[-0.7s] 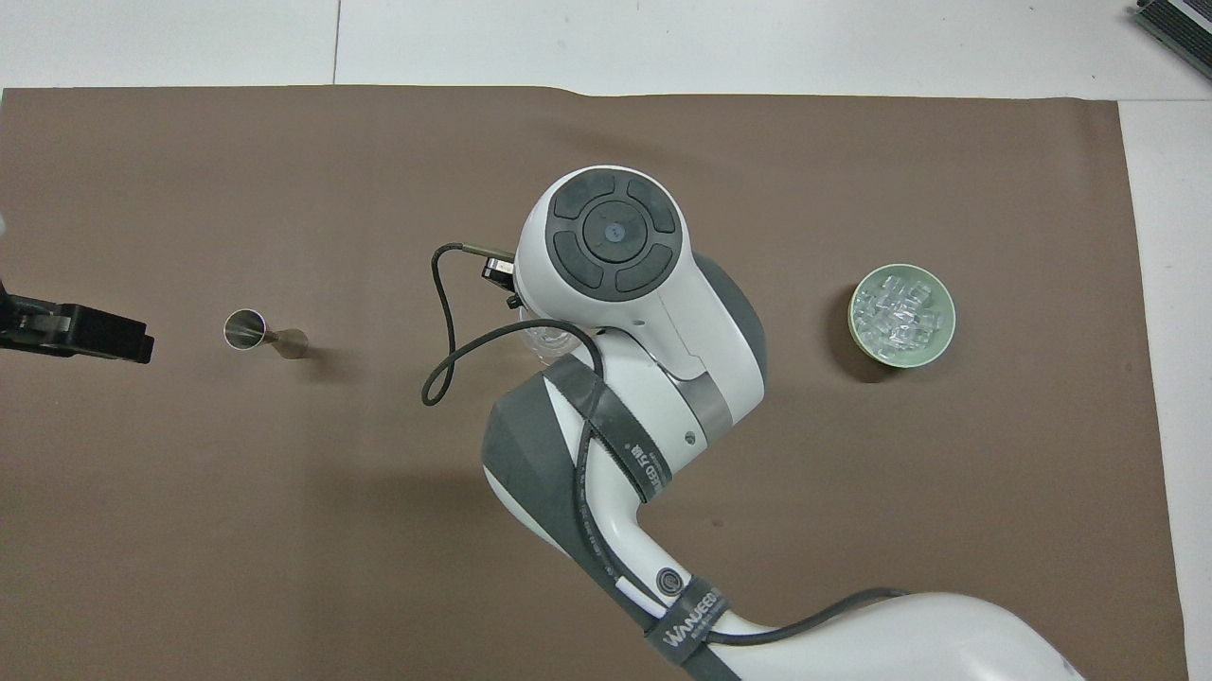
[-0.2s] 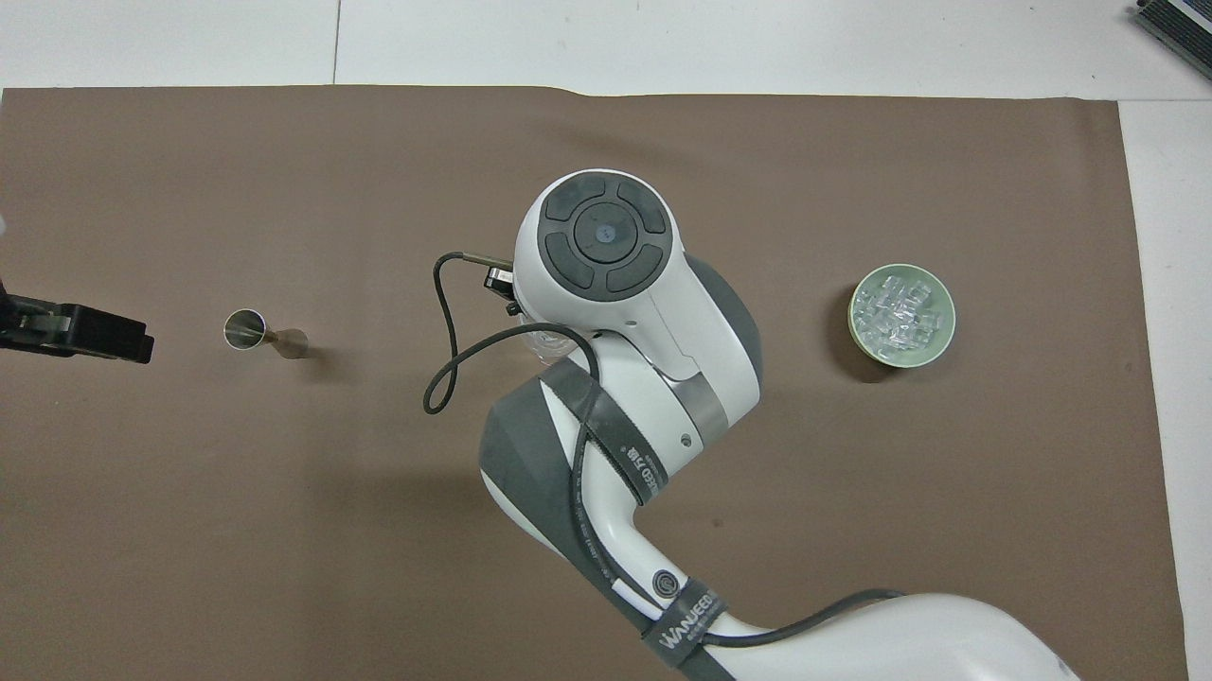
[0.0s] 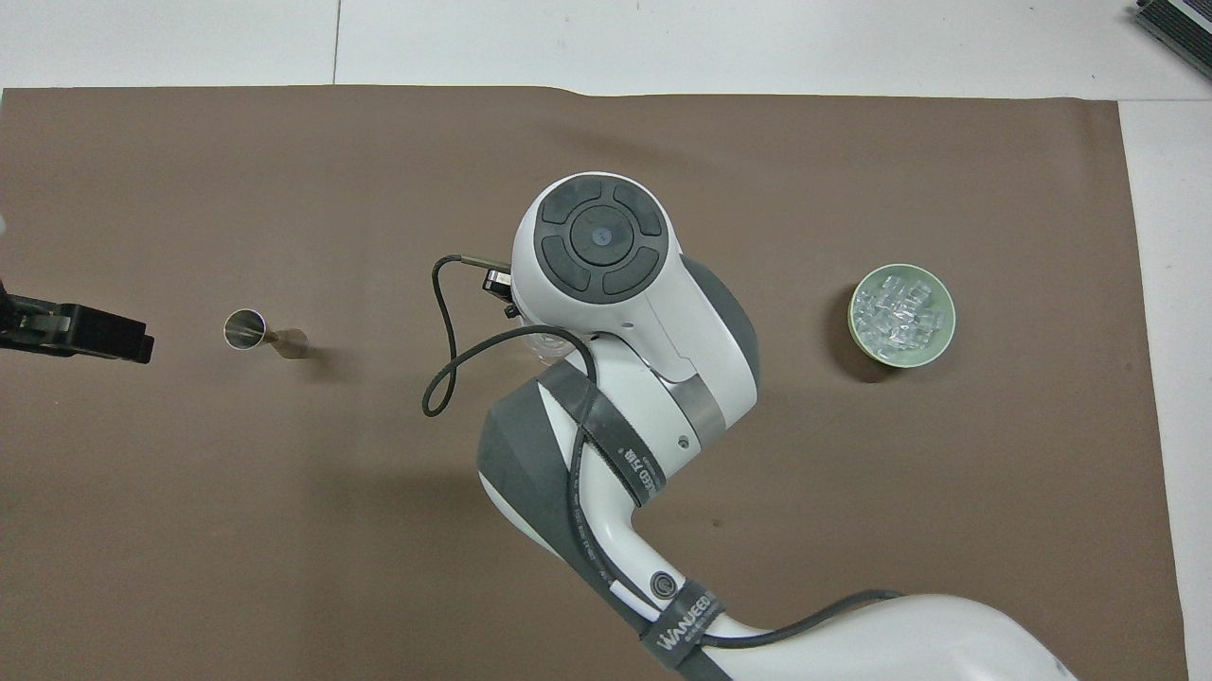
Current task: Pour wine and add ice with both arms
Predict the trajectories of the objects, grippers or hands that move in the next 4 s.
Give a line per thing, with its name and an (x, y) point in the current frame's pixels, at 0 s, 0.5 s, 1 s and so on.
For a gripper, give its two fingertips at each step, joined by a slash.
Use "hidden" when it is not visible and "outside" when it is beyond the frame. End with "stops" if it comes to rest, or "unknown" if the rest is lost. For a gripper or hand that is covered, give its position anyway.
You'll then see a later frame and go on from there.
robot's right gripper: (566, 312)/(538, 303) (573, 315)/(536, 304) (579, 320)/(539, 307) (618, 313)/(534, 284) (705, 295)/(616, 269) (939, 317)/(836, 295) (1074, 316)/(968, 293) (1089, 315)/(978, 295) (1126, 337)/(1011, 331)

